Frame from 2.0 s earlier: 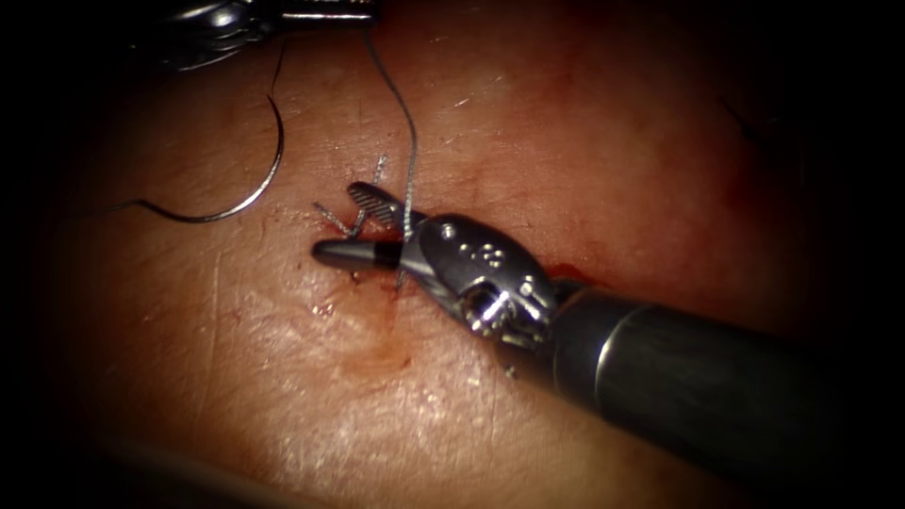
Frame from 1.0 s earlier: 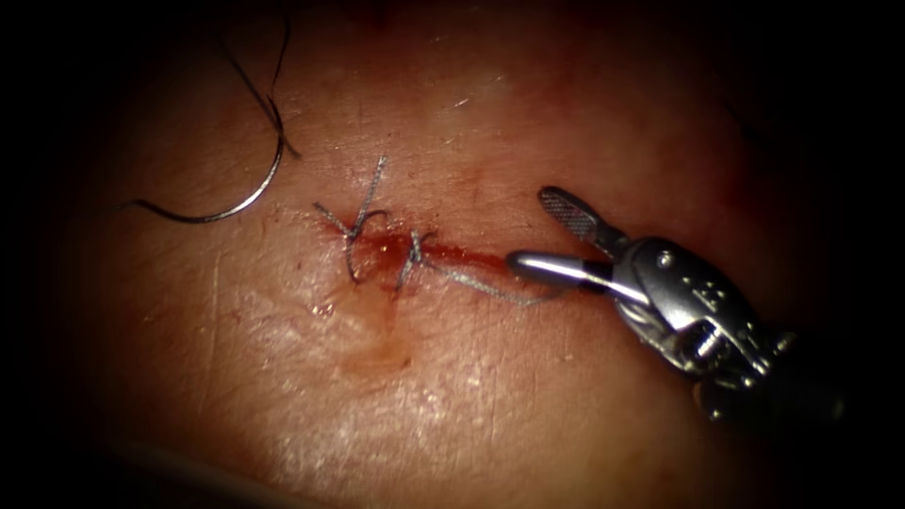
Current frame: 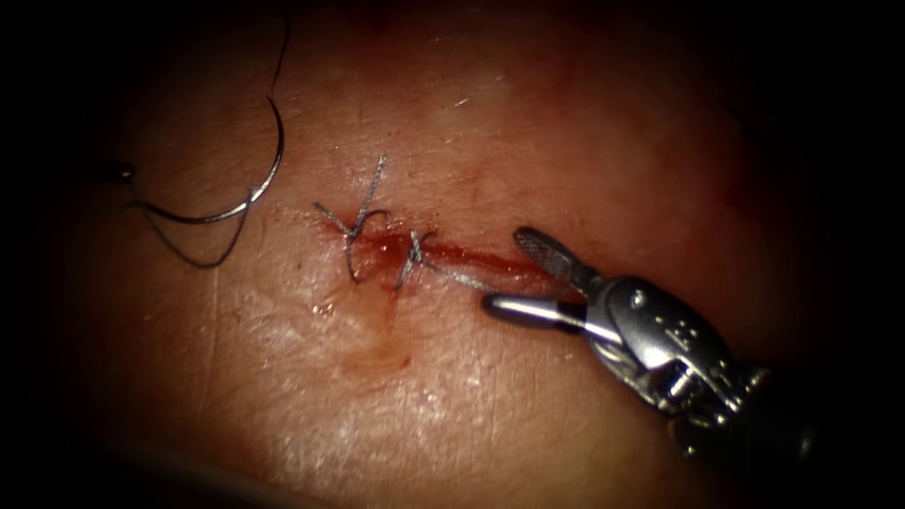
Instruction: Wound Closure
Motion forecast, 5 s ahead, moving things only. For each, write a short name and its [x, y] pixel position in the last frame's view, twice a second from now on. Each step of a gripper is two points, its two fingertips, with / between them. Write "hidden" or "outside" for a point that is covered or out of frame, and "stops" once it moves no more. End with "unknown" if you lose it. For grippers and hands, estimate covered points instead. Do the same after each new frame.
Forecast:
long gray suture thread: [201, 254] [373, 156] stops
short gray suture tail: [520, 298] [520, 298] [520, 298] [520, 298] [520, 298] [519, 300] [441, 305] [369, 288] [352, 285] [346, 285] [340, 285]
left gripper: [120, 164]/[133, 175] [228, 334]/[246, 455] [410, 421]/[406, 450] [469, 362]/[474, 402] [529, 303]/[542, 354] [560, 284]/[568, 311] [456, 304]/[457, 316] [365, 279]/[368, 292] [346, 273]/[349, 287] [341, 275]/[344, 290] [336, 277]/[339, 291]
right gripper: [515, 233]/[484, 303] [508, 264]/[474, 335] [605, 298]/[577, 375] [616, 326]/[591, 401] [627, 354]/[605, 428] [631, 372]/[611, 446] [521, 362]/[504, 439] [414, 300]/[398, 383] [363, 266]/[348, 348] [323, 243]/[312, 321] [291, 224]/[282, 301]

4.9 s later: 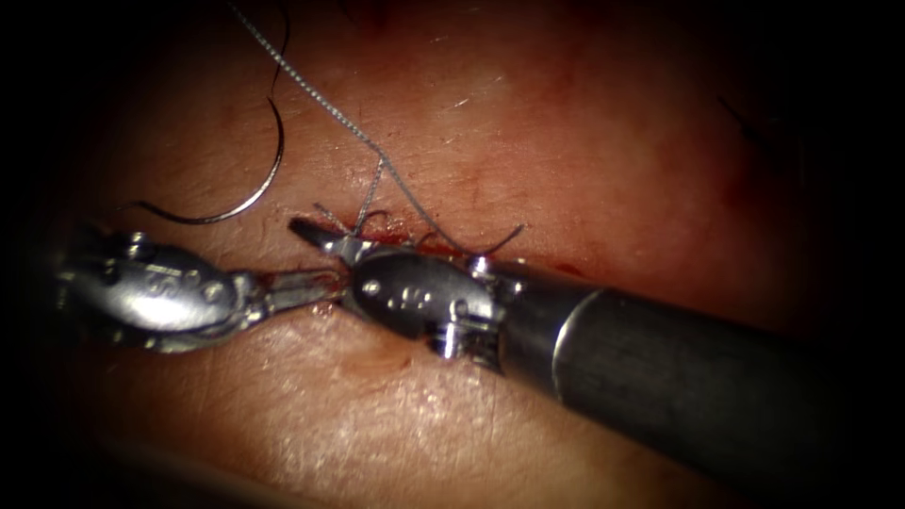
curved suture needle: [238, 187] [238, 187] [238, 187] [238, 187] [238, 187] [238, 187] [238, 187] [238, 187] [238, 187] [238, 187] [235, 206]
short gray suture tail: [341, 286] [336, 283] [310, 272] [278, 259] [279, 263] [283, 265] [273, 258] [254, 245] [215, 206] [163, 150] [187, 150]
left gripper: [338, 277]/[341, 291] [329, 274]/[332, 289] [297, 260]/[299, 276] [258, 244]/[260, 259] [261, 250]/[263, 266] [266, 258]/[269, 274] [248, 249]/[251, 264] [213, 229]/[217, 243] [170, 189]/[188, 202] [120, 137]/[163, 147] [192, 148]/[229, 226]
right gripper: [291, 223]/[283, 300] [290, 225]/[278, 304] [354, 258]/[336, 340] [421, 287]/[399, 370] [334, 225]/[316, 304] [290, 196]/[275, 271] [307, 217]/[291, 293] [339, 253]/[322, 332] [388, 292]/[369, 372] [448, 334]/[426, 413] [454, 349]/[431, 427]

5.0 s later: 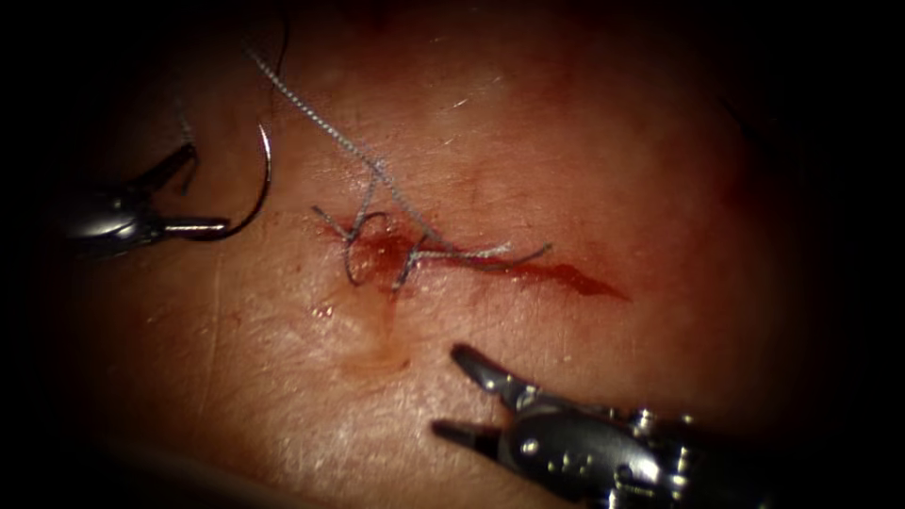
curved suture needle: [235, 206] [240, 215] [254, 199] [258, 195] [270, 180] [291, 185] [250, 286] [328, 298] [348, 278] [369, 257] [389, 236]
long gray suture thread: [378, 171] [378, 171] [392, 158] [392, 158] [397, 157] [436, 180] [379, 212] [544, 99] [438, 92] [332, 85] [226, 78]
left gripper: [192, 148]/[229, 226] [195, 163]/[225, 240] [191, 157]/[226, 227] [226, 163]/[269, 226] [268, 172]/[299, 214] [297, 185]/[304, 198] [256, 281]/[262, 297] [352, 304]/[358, 327] [390, 292]/[393, 315] [428, 280]/[427, 303] [465, 269]/[462, 291]
right gripper: [454, 349]/[431, 427] [455, 359]/[433, 436] [451, 362]/[428, 438] [445, 366]/[424, 441] [441, 367]/[420, 442] [441, 366]/[420, 441] [481, 327]/[457, 406] [526, 134]/[495, 216] [531, 145]/[507, 229] [535, 156]/[519, 242] [540, 167]/[532, 254]

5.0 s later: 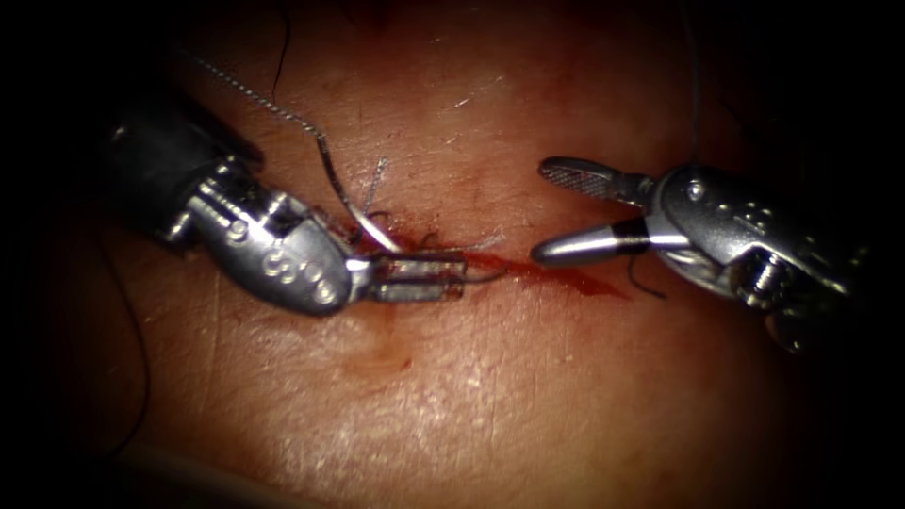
curved suture needle: [389, 236] [414, 269] [434, 291] [444, 301] [474, 294] [505, 257] [477, 271] [465, 250] [448, 257] [430, 276] [414, 301]
long gray suture thread: [226, 78] [231, 69] [238, 62] [243, 68] [269, 42] [287, 49] [269, 35] [254, 28] [240, 25] [233, 28] [269, 28]
left gripper: [465, 269]/[462, 291] [485, 307]/[479, 329] [498, 332]/[491, 355] [506, 344]/[499, 366] [478, 229]/[444, 370] [437, 274]/[454, 315] [392, 216]/[440, 277] [419, 226]/[458, 294] [431, 232]/[472, 296] [460, 262]/[470, 280] [444, 297]/[450, 308]
right gripper: [540, 167]/[532, 254] [464, 155]/[463, 232] [390, 153]/[394, 226] [366, 188]/[375, 232] [397, 187]/[402, 206] [461, 130]/[457, 151] [434, 141]/[426, 167] [430, 120]/[420, 146] [416, 124]/[404, 148] [389, 139]/[378, 167] [416, 91]/[371, 197]

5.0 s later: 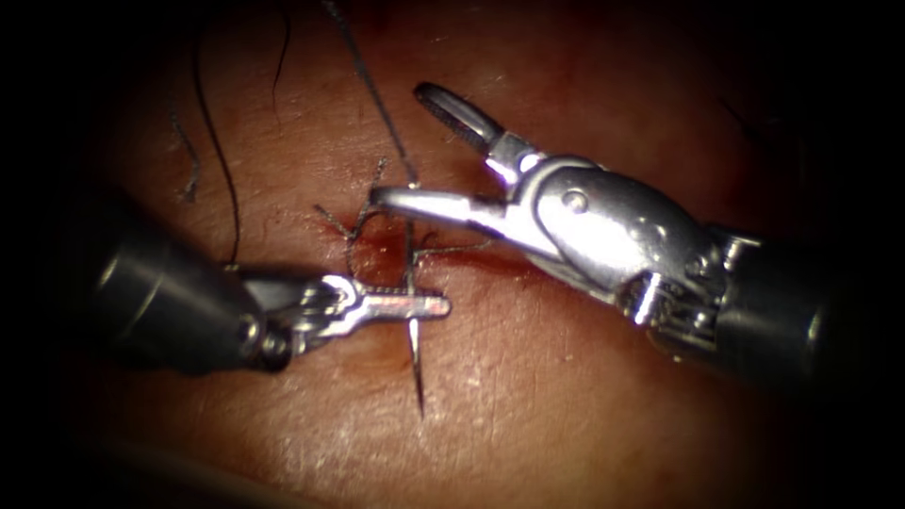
curved suture needle: [414, 301] [413, 316] [417, 334] [425, 349] [432, 359] [447, 342] [510, 256] [521, 203] [506, 216] [502, 234] [499, 240]
long gray suture thread: [269, 28] [295, 27] [338, 38] [379, 58] [384, 66] [405, 47] [424, 63] [431, 118] [441, 219] [443, 279] [439, 292]
left gripper: [444, 297]/[450, 308] [443, 315]/[448, 327] [448, 336]/[453, 347] [456, 349]/[460, 361] [463, 353]/[469, 365] [463, 331]/[472, 346] [459, 293]/[482, 378] [457, 275]/[486, 390] [462, 281]/[489, 391] [467, 289]/[495, 397] [471, 295]/[494, 383]
right gripper: [416, 91]/[371, 197] [407, 151]/[372, 254] [398, 195]/[375, 296] [395, 221]/[380, 317] [386, 254]/[381, 297] [408, 241]/[403, 272] [478, 164]/[474, 196] [494, 118]/[488, 150] [481, 128]/[476, 156] [473, 144]/[471, 167] [471, 151]/[468, 173]

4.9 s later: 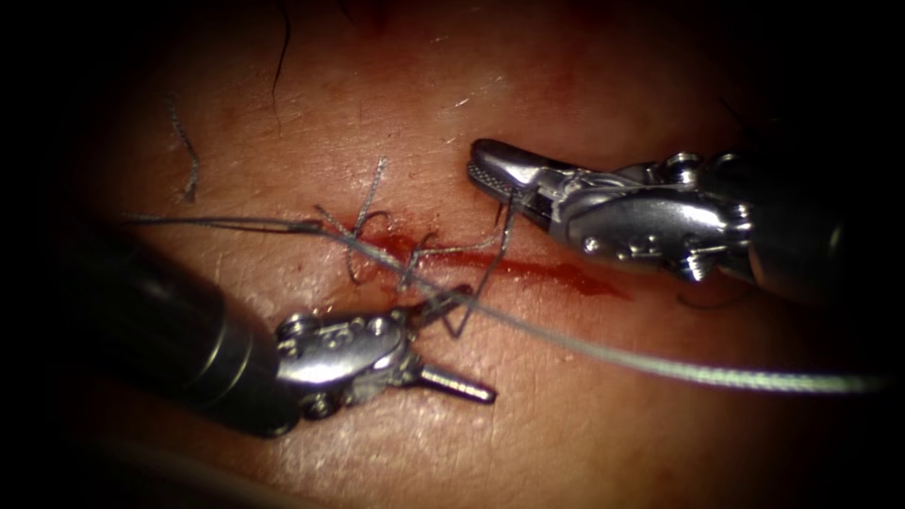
curved suture needle: [501, 238] [495, 252] [493, 258] [491, 261] [488, 257] [476, 281] [466, 300] [462, 293] [467, 271] [484, 233] [491, 215]
long gray suture thread: [440, 287] [436, 314] [432, 315] [432, 300] [433, 249] [393, 327] [366, 388] [394, 383] [426, 327] [398, 155] [368, 38]
left gripper: [468, 291]/[495, 397] [485, 312]/[488, 328] [479, 313]/[481, 327] [473, 314]/[474, 327] [467, 312]/[470, 326] [463, 310]/[465, 324] [459, 308]/[461, 322] [458, 307]/[459, 322] stops
right gripper: [472, 147]/[470, 170] [465, 167]/[462, 188] [461, 179]/[458, 201] [458, 186]/[453, 210] [458, 181]/[449, 212] [444, 224]/[439, 247] [432, 256]/[430, 275] [429, 244]/[426, 270] [436, 220]/[431, 255] [455, 178]/[447, 213] [465, 154]/[455, 184]

